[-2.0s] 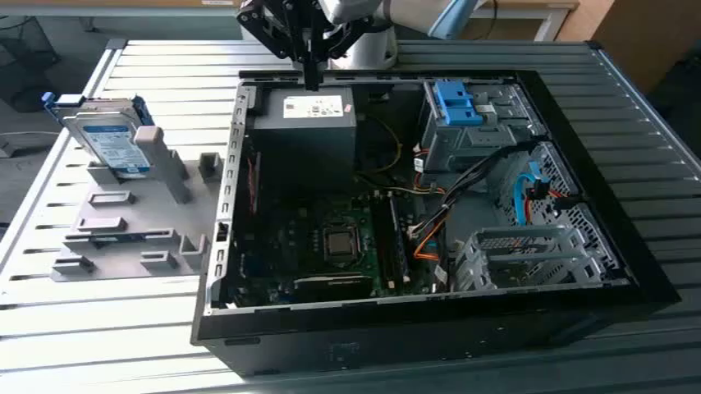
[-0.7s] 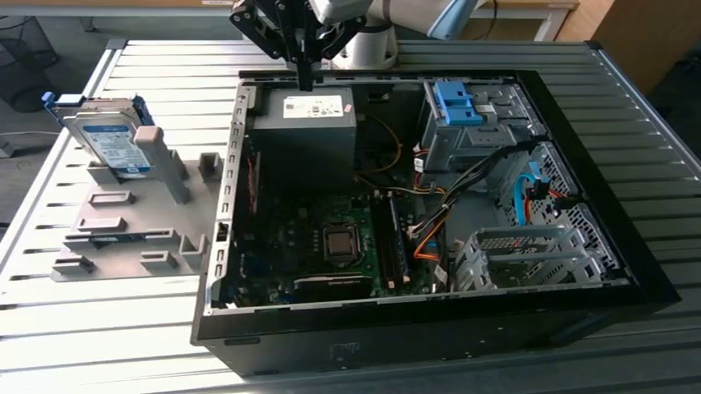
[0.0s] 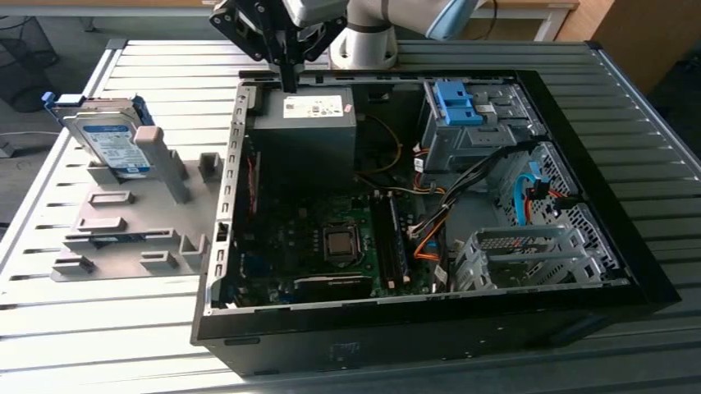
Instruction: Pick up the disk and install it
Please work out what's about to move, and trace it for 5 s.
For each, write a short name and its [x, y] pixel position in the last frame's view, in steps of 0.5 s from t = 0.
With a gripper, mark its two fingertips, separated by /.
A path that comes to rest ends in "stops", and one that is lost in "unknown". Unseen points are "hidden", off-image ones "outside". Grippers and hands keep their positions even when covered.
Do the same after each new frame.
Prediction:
gripper: [299, 88]/[298, 88] [298, 89]/[297, 89] [294, 89]/[293, 89] [285, 89]/[284, 89] [274, 90]/[274, 90] [268, 90]/[268, 90] [262, 91]/[262, 91] [257, 91]/[256, 91] [252, 92]/[252, 92] [248, 92]/[247, 92] [243, 93]/[243, 93]

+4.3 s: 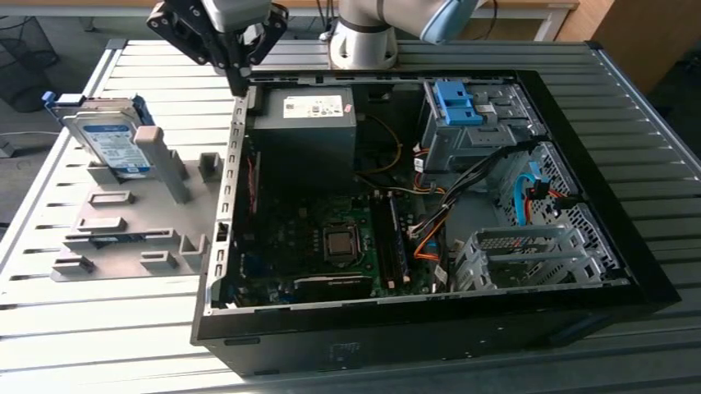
gripper: [249, 92]/[249, 92] [245, 93]/[245, 93] [241, 93]/[240, 93] [237, 93]/[236, 93] [232, 94]/[232, 94] [229, 94]/[228, 94] [225, 95]/[224, 95] [221, 95]/[220, 95] [217, 95]/[217, 95] [213, 96]/[213, 96] [210, 96]/[210, 96]

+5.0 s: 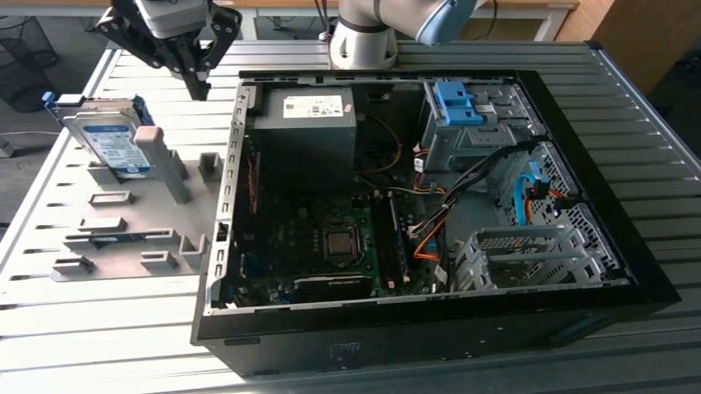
gripper: [210, 96]/[210, 96] [203, 99]/[202, 99] [202, 99]/[202, 99] [201, 99]/[200, 99] [190, 99]/[190, 99] [177, 97]/[177, 97] [166, 95]/[166, 95] [154, 95]/[153, 95] [143, 96]/[142, 96] [133, 95]/[132, 95] [120, 95]/[120, 95]

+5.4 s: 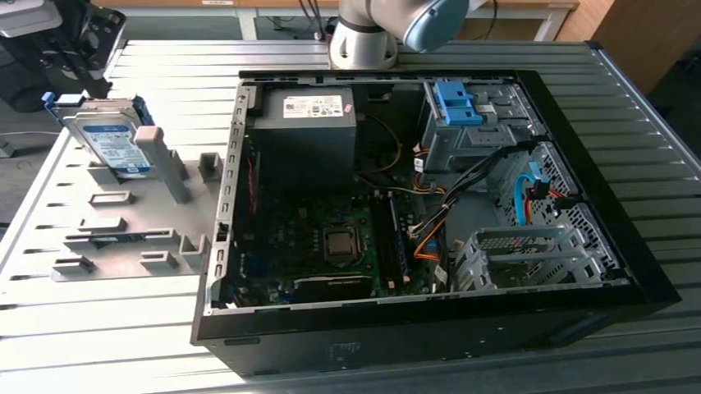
gripper: [111, 95]/[110, 95] [99, 95]/[98, 95] [86, 95]/[86, 95] [77, 94]/[77, 94] [78, 89]/[78, 89] [73, 89]/[72, 89] stops

